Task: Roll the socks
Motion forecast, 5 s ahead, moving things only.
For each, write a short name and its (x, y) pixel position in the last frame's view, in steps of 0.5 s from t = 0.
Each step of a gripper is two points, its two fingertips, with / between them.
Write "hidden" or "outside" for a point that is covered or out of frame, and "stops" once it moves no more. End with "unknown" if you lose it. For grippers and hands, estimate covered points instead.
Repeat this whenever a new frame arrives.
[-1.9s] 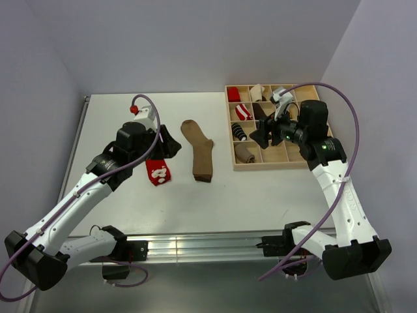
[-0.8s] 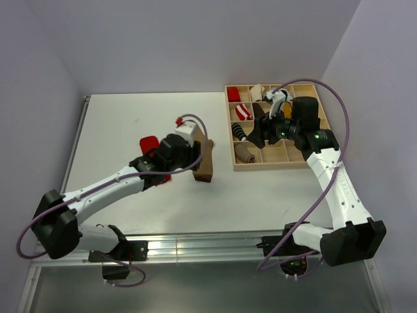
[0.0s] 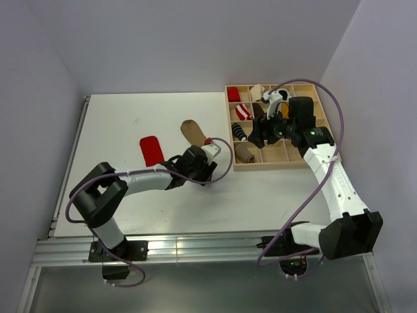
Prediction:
brown sock pair: (199, 150) (200, 150) (200, 150) (201, 151) (201, 157) (202, 164) (203, 170) stops
robot's left gripper: (200, 168)/(209, 176) (198, 176)/(207, 182) (201, 173)/(207, 176) (206, 177)/(207, 177) (211, 185)/(212, 186) (208, 197)/(209, 197) (204, 196)/(205, 195) stops
robot's right gripper: (249, 138)/(261, 130) (249, 138)/(262, 130) (249, 139)/(261, 131) (249, 141)/(261, 132) (247, 146)/(257, 137) (244, 169)/(250, 156) (230, 192)/(231, 175) (216, 196)/(215, 182) (210, 200)/(208, 188) (207, 192)/(207, 190) (208, 185)/(208, 185)

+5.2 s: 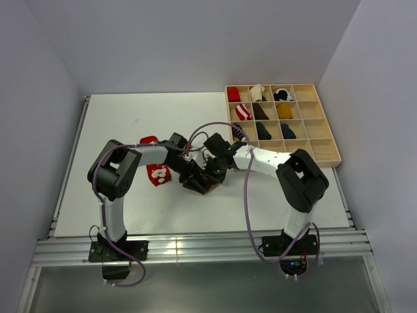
robot's left gripper: (202, 192)/(206, 189) (201, 189)/(205, 187) (203, 185)/(204, 184) (202, 184)/(202, 184) (204, 181)/(205, 181) (210, 184)/(210, 184) (208, 184)/(208, 184) (204, 186)/(204, 186) stops
robot's right gripper: (211, 183)/(211, 183) (213, 184)/(213, 184) (213, 183)/(213, 183) (213, 181)/(213, 180) (214, 179)/(215, 177) (216, 178)/(217, 176) (219, 170)/(220, 167) (225, 188)/(226, 179) (215, 194)/(214, 185) (214, 196)/(212, 188) (210, 193)/(208, 185)

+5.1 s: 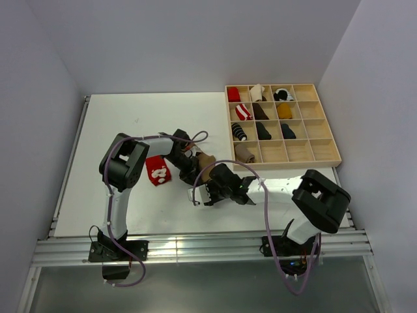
brown sock pair: (204, 165) (204, 165) (203, 165) (203, 164) (203, 163) (205, 164) (205, 165) (205, 165) (206, 165) (204, 169) (203, 177)
robot's left gripper: (203, 189)/(204, 188) (203, 189)/(206, 187) (202, 182)/(205, 180) (187, 176)/(190, 173) (199, 169)/(204, 168) (205, 175)/(210, 175) (204, 182)/(209, 183) (206, 184)/(209, 184) (210, 183)/(211, 182) (205, 184)/(205, 184) (202, 196)/(202, 195)
robot's right gripper: (210, 193)/(208, 186) (209, 189)/(209, 188) (213, 188)/(213, 187) (212, 186)/(212, 186) (209, 185)/(210, 185) (211, 187)/(211, 187) (211, 188)/(211, 188) (212, 187)/(212, 187) (212, 184)/(214, 182) (216, 174)/(219, 170) (222, 192)/(222, 182)

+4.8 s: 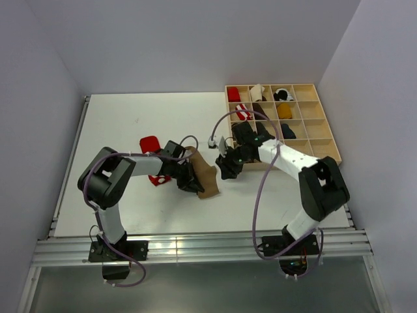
robot's left gripper: (203, 192)/(203, 191) (202, 196)/(202, 196) (202, 196)/(202, 195) (202, 195)/(203, 194) (201, 192)/(203, 190) (194, 185)/(198, 181) (197, 175)/(202, 174) (205, 180)/(210, 182) (205, 185)/(210, 187) (205, 186)/(208, 187) (209, 187)/(209, 187)
robot's right gripper: (222, 178)/(224, 171) (215, 198)/(214, 186) (210, 203)/(208, 193) (208, 199)/(208, 195) (209, 196)/(208, 195) (211, 196)/(211, 196) (211, 194)/(211, 194) (211, 193)/(211, 193) (212, 192)/(212, 192) (212, 191)/(213, 191) (213, 189)/(214, 188)

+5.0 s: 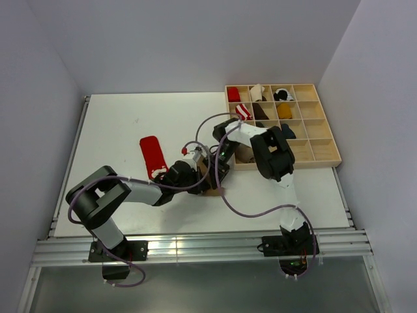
brown sock pair: (207, 173) (207, 175) (206, 178) (205, 182) stops
robot's left gripper: (209, 187)/(209, 187) (208, 188)/(208, 188) (206, 191)/(206, 191) (204, 199)/(204, 199) (204, 199)/(204, 199) (203, 199)/(203, 199) (196, 194)/(200, 191) (184, 188)/(190, 186) (195, 185)/(202, 187) (199, 189)/(206, 192) (200, 194)/(205, 195)
robot's right gripper: (213, 188)/(214, 187) (216, 166)/(219, 163) (221, 186)/(222, 178) (215, 203)/(213, 191) (214, 211)/(212, 202) (212, 204)/(212, 202) (211, 200)/(211, 199) stops

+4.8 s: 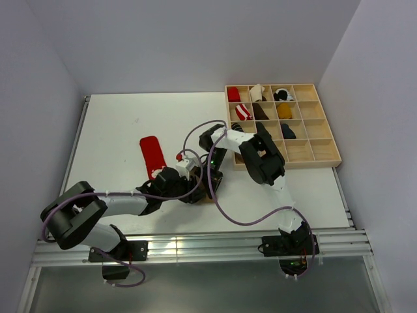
brown sock pair: (203, 182) (201, 184) (198, 187) (197, 189) (196, 192) stops
robot's left gripper: (200, 193)/(205, 195) (201, 194)/(204, 195) (203, 195)/(203, 195) (200, 199)/(200, 199) (199, 201)/(199, 201) (199, 205)/(199, 205) (199, 205)/(199, 205) (199, 205)/(199, 205) (197, 201)/(197, 201) (189, 197)/(190, 197) (196, 189)/(196, 188)
robot's right gripper: (210, 198)/(211, 197) (210, 197)/(211, 197) (208, 188)/(211, 186) (217, 168)/(219, 165) (220, 187)/(220, 179) (214, 209)/(210, 195) (209, 213)/(205, 201) (208, 209)/(206, 205) (207, 209)/(206, 206) (208, 209)/(207, 207) (211, 210)/(210, 208)

